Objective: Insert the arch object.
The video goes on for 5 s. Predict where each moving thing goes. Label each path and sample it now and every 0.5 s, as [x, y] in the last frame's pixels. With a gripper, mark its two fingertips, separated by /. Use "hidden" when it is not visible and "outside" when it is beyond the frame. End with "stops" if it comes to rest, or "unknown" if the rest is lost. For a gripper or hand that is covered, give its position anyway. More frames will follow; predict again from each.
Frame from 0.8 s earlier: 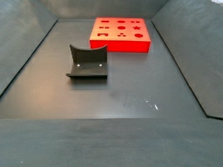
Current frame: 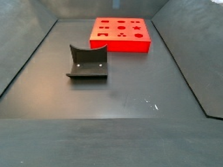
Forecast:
blue arch peg: [116, 1] [109, 6] [101, 12] [103, 15] [103, 16] [103, 15] [101, 16] [102, 18] [102, 20] stops
robot gripper: outside outside [105, 9]/[100, 8] [105, 13]/[102, 11] [105, 14]/[103, 12] [103, 13]/[103, 11] [101, 14]/[102, 12] [101, 16]/[102, 15] [102, 18]/[103, 17] stops

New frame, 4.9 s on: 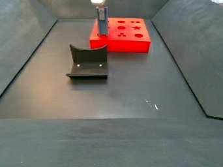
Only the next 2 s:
blue arch peg: [102, 21] [102, 23] [102, 26] [103, 30] [104, 34]
robot gripper: [102, 20]/[103, 18] [102, 22]/[103, 20] [102, 24]/[103, 22] [103, 28]/[103, 26] [103, 32]/[104, 30]

